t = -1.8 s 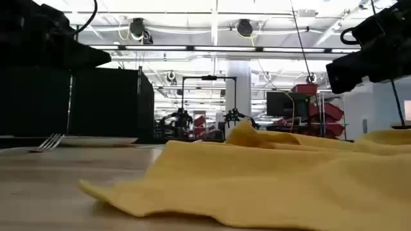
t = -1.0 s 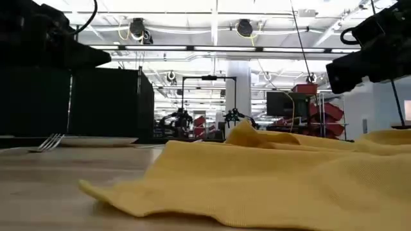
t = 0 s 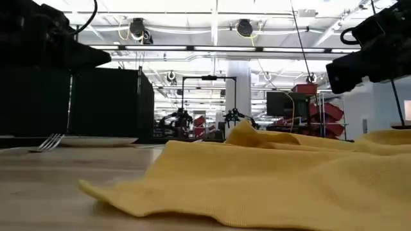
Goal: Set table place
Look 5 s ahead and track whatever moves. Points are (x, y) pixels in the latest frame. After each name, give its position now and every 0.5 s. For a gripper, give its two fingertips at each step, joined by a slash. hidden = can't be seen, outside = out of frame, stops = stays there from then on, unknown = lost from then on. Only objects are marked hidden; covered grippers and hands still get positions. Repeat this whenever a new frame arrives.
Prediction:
left gripper: (110, 59)/(108, 55) (110, 59)/(108, 55) (110, 59)/(108, 55) outside outside (123, 10)/(119, 8) (109, 48)/(106, 46) (131, 74)/(125, 74) (164, 89)/(161, 87) (198, 103)/(199, 99) (214, 120)/(211, 114)
right gripper: (327, 65)/(330, 68) (327, 65)/(330, 67) (326, 64)/(330, 67) outside outside (267, 2)/(270, 1) (249, 49)/(252, 50) (251, 84)/(254, 86) (264, 74)/(267, 76) (279, 54)/(282, 56) (290, 44)/(293, 46)

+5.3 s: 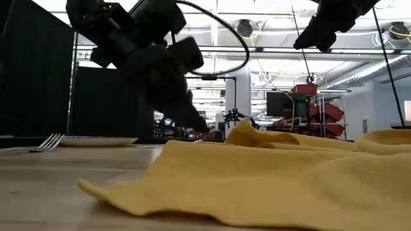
yellow cloth napkin: (283, 176) (283, 176) (259, 161) (234, 148) (199, 140) (164, 132) (173, 142) (173, 142) (173, 142) (172, 143) (167, 143)
round dark woven placemat: hidden hidden hidden hidden hidden (331, 152) (331, 152) (334, 154) (336, 159) (336, 164) (333, 167)
left gripper: (206, 132)/(195, 128) (198, 146)/(189, 144) (165, 124)/(160, 122) (140, 104)/(137, 102) (143, 93)/(140, 91) (146, 82)/(143, 81) (149, 83)/(141, 81) (152, 81)/(143, 79) (164, 73)/(162, 69) (176, 67)/(181, 62) (190, 74)/(195, 69)
right gripper: (293, 46)/(297, 49) (293, 46)/(297, 49) (292, 49)/(295, 51) (291, 58)/(294, 61) (293, 95)/(296, 97) (295, 132)/(298, 133) (299, 144)/(302, 145) (311, 151)/(317, 152) (333, 153)/(339, 155) (349, 154)/(357, 157) (349, 154)/(356, 157)

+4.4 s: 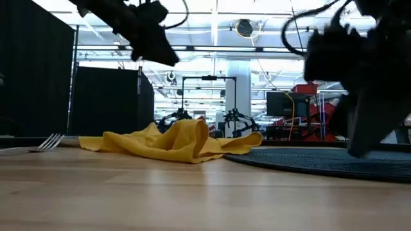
yellow cloth napkin: (173, 142) (168, 143) (163, 143) (159, 144) (159, 144) (155, 144) (137, 145) (99, 145) (106, 142) (87, 140) (78, 139)
round dark woven placemat: (337, 163) (333, 166) (330, 169) (328, 171) (328, 171) (322, 173) (296, 181) (234, 191) (226, 189) (185, 183) (185, 181)
left gripper: (173, 65)/(178, 61) (187, 73)/(192, 68) (201, 80)/(207, 75) (209, 90)/(214, 83) (215, 113)/(220, 106) (214, 147)/(220, 142) (167, 170)/(179, 167) (75, 175)/(99, 173) (85, 169)/(99, 166) (39, 166)/(55, 163) (32, 164)/(49, 162)
right gripper: (349, 154)/(357, 157) (349, 154)/(357, 157) (349, 154)/(356, 157) (332, 133)/(337, 136) (301, 79)/(305, 81) (295, 42)/(299, 45) (295, 40)/(298, 43) (294, 41)/(297, 44) (295, 43)/(299, 46) (299, 48)/(303, 51) (301, 50)/(305, 53)

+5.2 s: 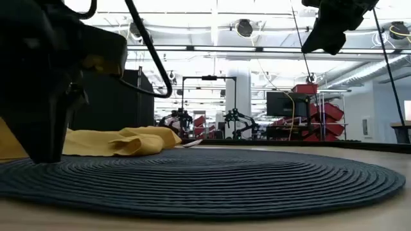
left gripper: (40, 164)/(57, 162) (91, 109)/(103, 108) (141, 55)/(149, 54) (146, 84)/(142, 82) (126, 89)/(109, 87) (109, 93)/(92, 90) (65, 107)/(71, 103) (64, 120)/(78, 117) (81, 128)/(96, 126) (106, 110)/(127, 105) (125, 95)/(139, 91)
right gripper: (301, 50)/(305, 53) (297, 49)/(300, 53) (292, 49)/(295, 52) (274, 66)/(277, 69) (252, 86)/(255, 89) (251, 101)/(254, 104) (251, 100)/(254, 103) (250, 98)/(252, 101) (249, 96)/(251, 99) (223, 89)/(226, 93) (192, 102)/(198, 107)

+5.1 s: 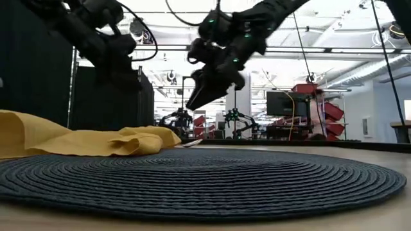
yellow cloth napkin: (76, 139) (76, 139) (76, 139) (77, 139) (114, 124) (196, 117) (289, 112) (324, 99) (320, 124) (316, 132) (316, 136)
left gripper: (128, 92)/(141, 89) (121, 91)/(131, 87) (114, 90)/(121, 86) (114, 90)/(121, 86) (116, 88)/(123, 84) (119, 88)/(126, 84) (119, 87)/(126, 83) (119, 85)/(127, 81) (123, 81)/(131, 78) stops
right gripper: (186, 106)/(192, 110) (173, 116)/(180, 124) (161, 126)/(169, 137) (168, 139)/(171, 143) (188, 82)/(191, 84) (255, 60)/(258, 61) (302, 54)/(305, 55) (327, 30)/(329, 31) (311, 73)/(315, 74) (306, 98)/(310, 99) (265, 61)/(267, 67)

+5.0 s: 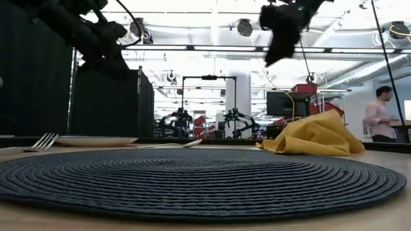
shallow white plate: (96, 141) (96, 141) (96, 141) (96, 141) (96, 141) (96, 141) (101, 141) (106, 142) stops
left gripper: (123, 81)/(131, 77) (117, 86)/(127, 82) (103, 98)/(114, 94) (95, 103)/(108, 100) (89, 118)/(107, 116) (86, 133)/(107, 132) (101, 137)/(120, 135) (111, 136)/(129, 134) (96, 127)/(112, 125) (80, 118)/(96, 116) (68, 110)/(82, 109)
right gripper: (265, 61)/(267, 67) (209, 84)/(213, 91) (195, 92)/(200, 101) (168, 89)/(172, 98) (172, 72)/(175, 81) (177, 55)/(179, 64) (182, 51)/(185, 61) (184, 54)/(188, 65) (177, 72)/(181, 82) (170, 90)/(174, 100) (164, 104)/(169, 114)

